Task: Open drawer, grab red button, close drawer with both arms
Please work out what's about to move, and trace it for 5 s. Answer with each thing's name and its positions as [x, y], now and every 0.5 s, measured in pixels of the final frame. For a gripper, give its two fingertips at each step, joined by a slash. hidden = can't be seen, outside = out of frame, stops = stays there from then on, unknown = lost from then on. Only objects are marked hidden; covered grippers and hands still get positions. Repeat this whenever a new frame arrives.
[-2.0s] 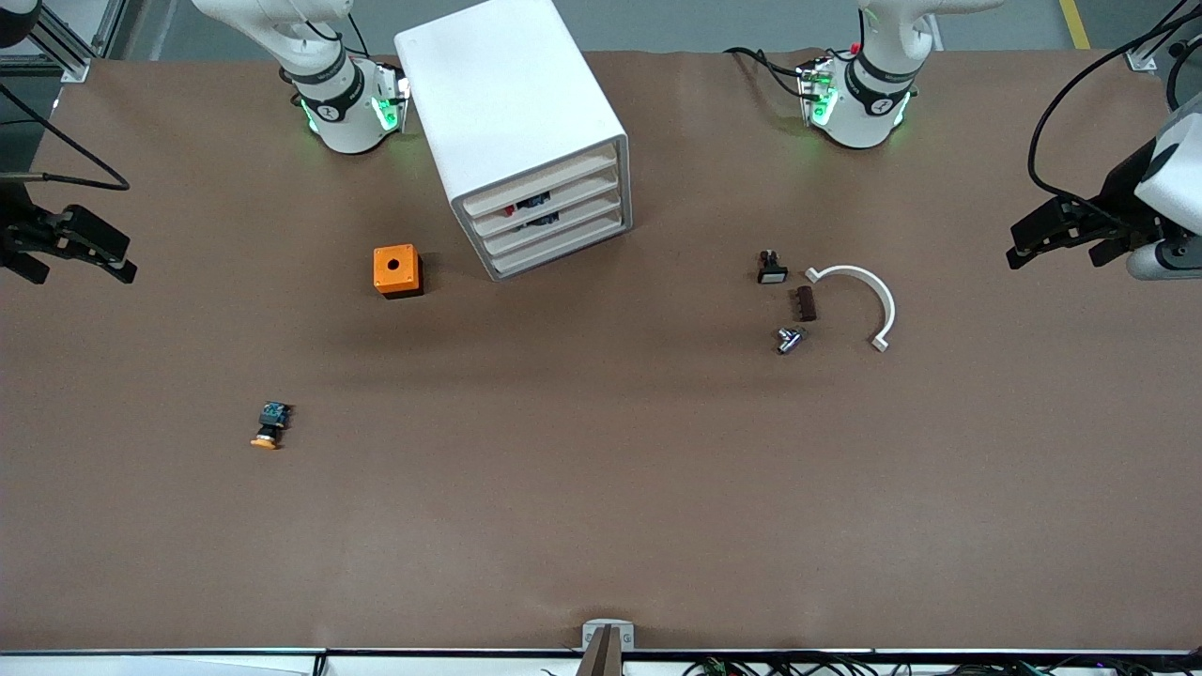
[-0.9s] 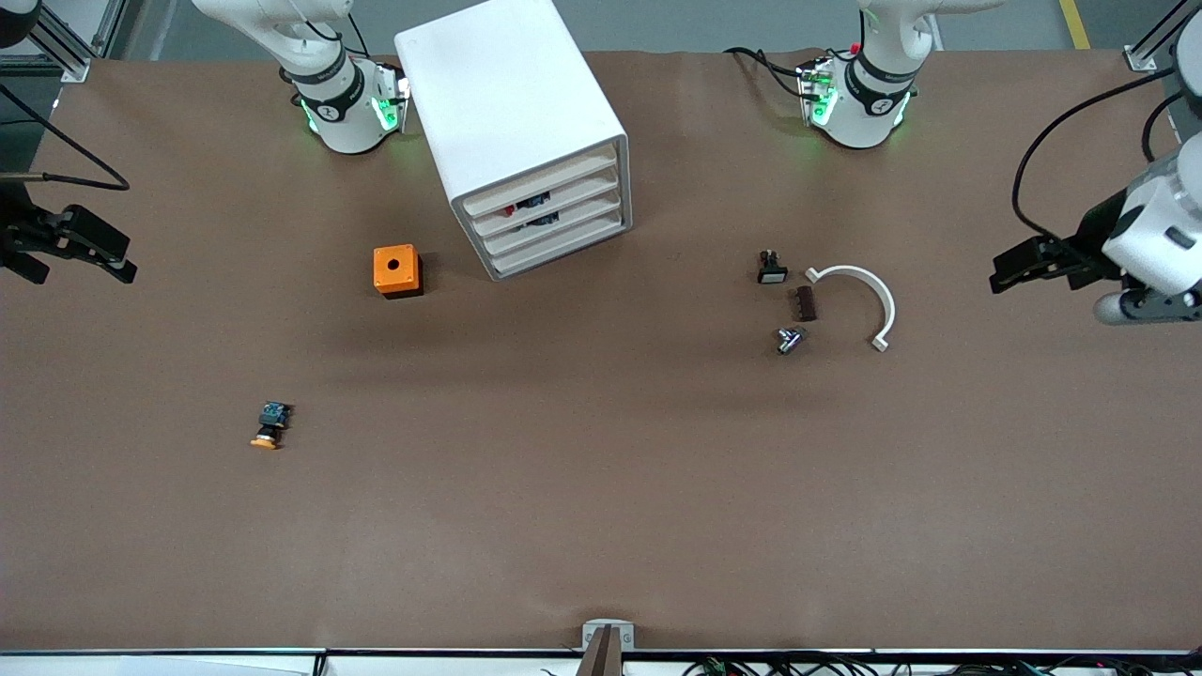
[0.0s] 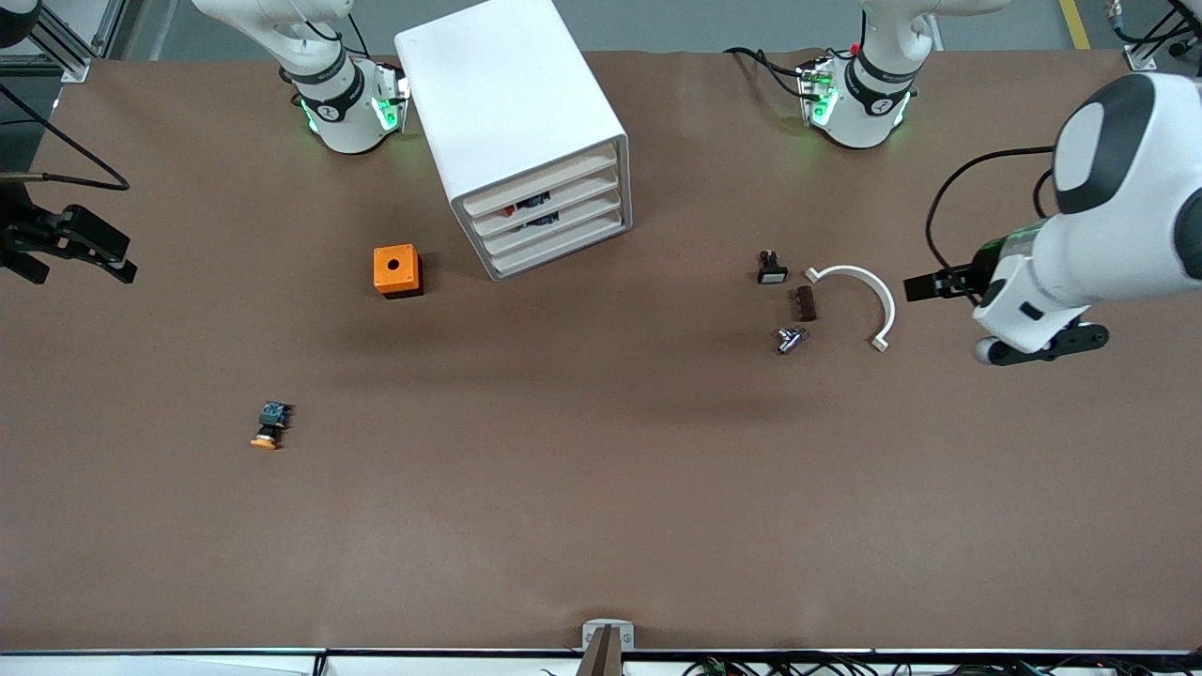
red push button: [526, 203] [526, 203] [526, 203] [526, 203] [526, 203] [526, 203] [526, 203] [526, 203] [526, 204] [531, 214] [543, 239]
white drawer: [520, 135] [520, 135] [520, 135] [520, 135] [520, 135] [520, 135] [520, 135] [520, 135] [521, 137] [527, 154] [537, 179]
robot's left gripper: [908, 290]/[973, 278] [790, 285]/[839, 244] [719, 286]/[750, 237] [670, 273]/[683, 228] [628, 234]/[632, 199] [606, 209]/[609, 181] [596, 192]/[599, 168] [586, 175]/[588, 161] [584, 176]/[585, 169] [588, 197]/[588, 191] [596, 225]/[597, 219]
robot's right gripper: [49, 276]/[130, 276] [49, 276]/[130, 276] [49, 276]/[130, 276] [49, 276]/[130, 276] [48, 276]/[130, 276] [49, 276]/[130, 276] [49, 276]/[130, 276] [49, 276]/[130, 276] [49, 276]/[130, 276] [48, 276]/[130, 276] [83, 287]/[162, 284]

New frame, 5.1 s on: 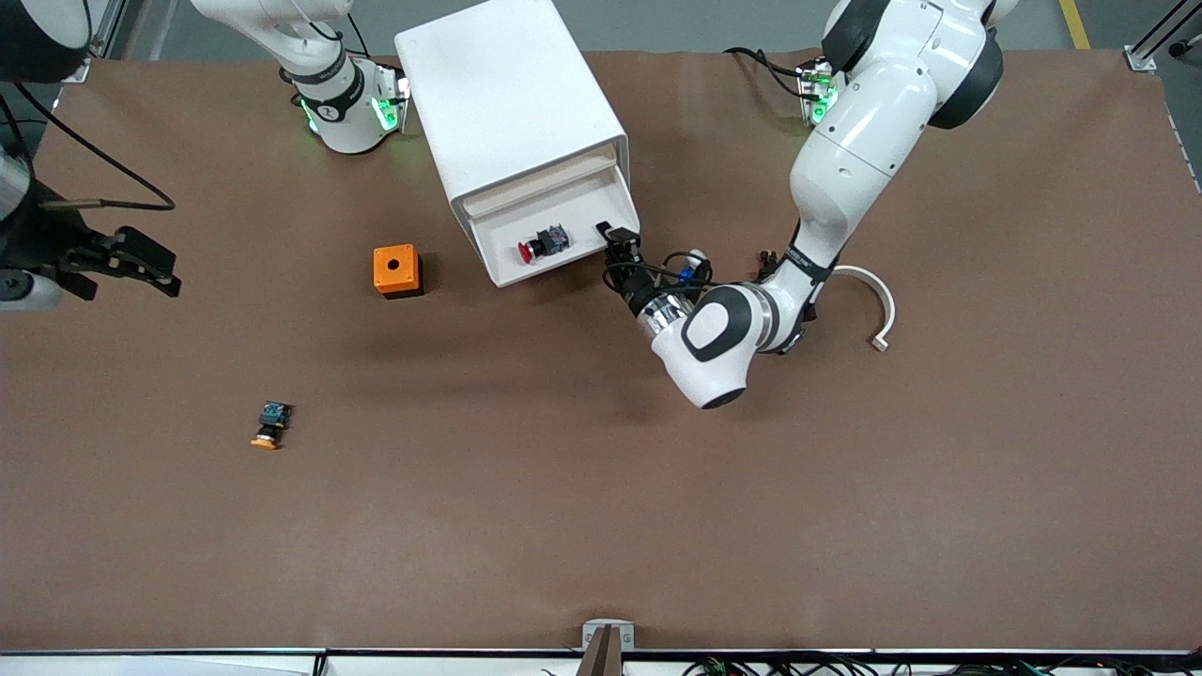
red push button: [545, 244] [554, 264] [554, 265] [554, 265] [554, 265] [554, 265] [554, 265] [553, 266] [531, 281] [494, 306] [374, 362]
robot's left gripper: [598, 230]/[599, 223] [612, 253]/[612, 245] [618, 275]/[621, 247] [633, 305]/[647, 264] [655, 326]/[680, 279] [667, 360]/[702, 320] [650, 374]/[694, 342] [641, 394]/[688, 364] [634, 390]/[682, 363] [614, 364]/[664, 342] [583, 331]/[633, 313]
robot's right gripper: [98, 293]/[175, 290] [184, 321]/[252, 329] [238, 319]/[298, 340] [376, 279]/[421, 318] [466, 261]/[501, 305] [521, 247]/[552, 288] [537, 244]/[566, 282] [545, 253]/[562, 275] [546, 257]/[561, 275] [498, 288]/[517, 303] [364, 355]/[386, 364]

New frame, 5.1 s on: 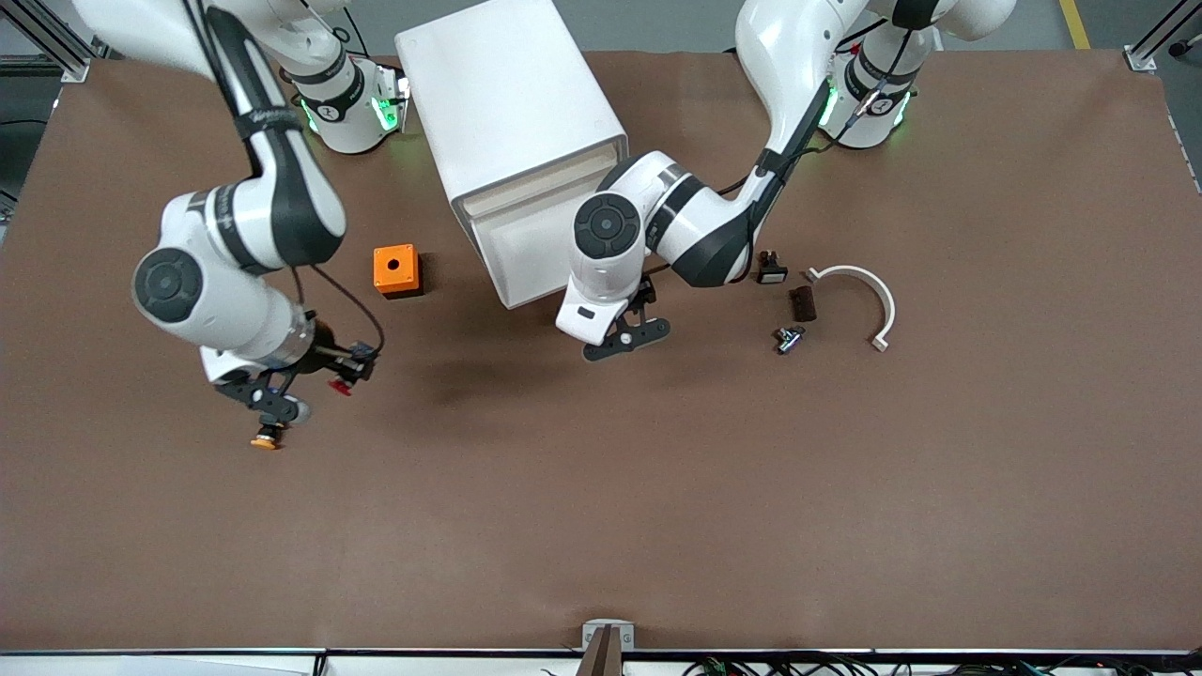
red push button: [349, 374] [326, 409] [310, 435] stops
white drawer: [548, 205] [544, 196] [539, 183] [530, 159] [523, 142] stops
robot's left gripper: [579, 326]/[629, 309] [562, 302]/[612, 287] [541, 276]/[591, 264] [536, 255]/[585, 244] [526, 241]/[573, 228] [520, 231]/[567, 218] [520, 232]/[567, 218] [547, 281]/[595, 263] [599, 336]/[645, 311] [642, 362]/[690, 337] [792, 357]/[852, 344]
robot's right gripper: [342, 364]/[364, 373] [303, 412]/[325, 416] [298, 433]/[320, 436] [303, 432]/[325, 434] [288, 434]/[329, 439] [227, 443]/[280, 447] [172, 389]/[233, 392] [121, 317]/[189, 319] [83, 268]/[157, 271] [72, 266]/[150, 269] [70, 265]/[149, 263]

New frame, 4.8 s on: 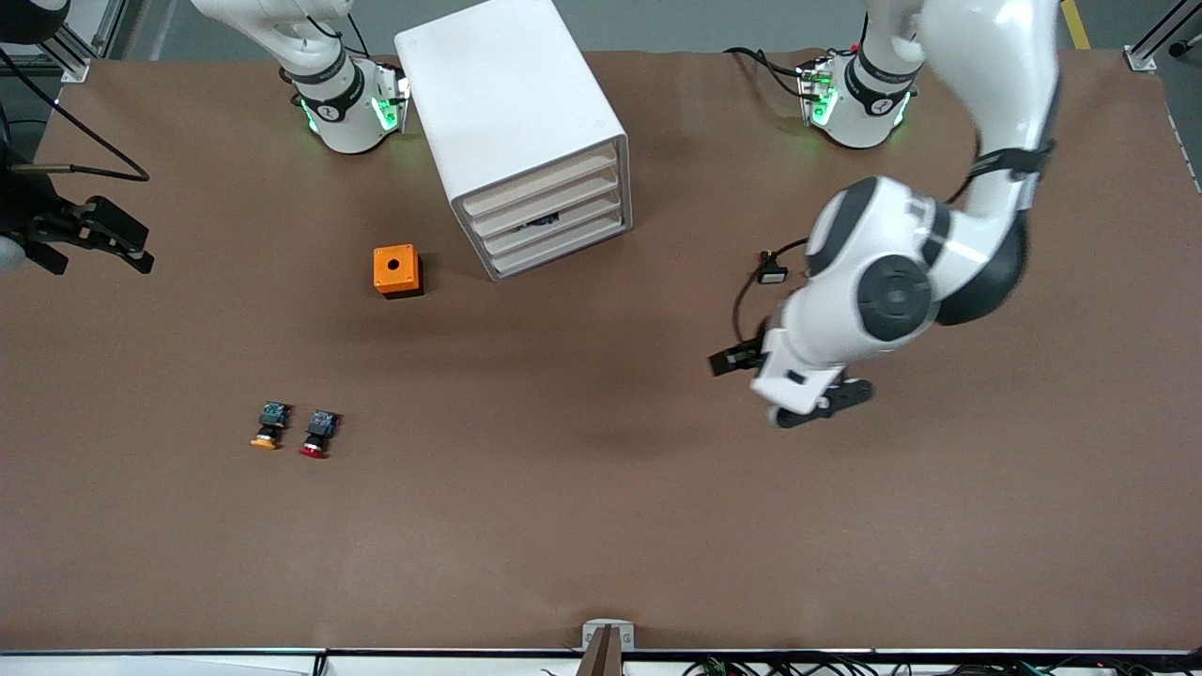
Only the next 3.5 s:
robot's left gripper: [724, 364]/[780, 346] [858, 342]/[924, 333] [935, 310]/[1004, 302] [976, 271]/[1046, 264] [1001, 246]/[1069, 237] [1044, 254]/[1115, 242] [1049, 264]/[1122, 252] [1044, 267]/[1119, 256]

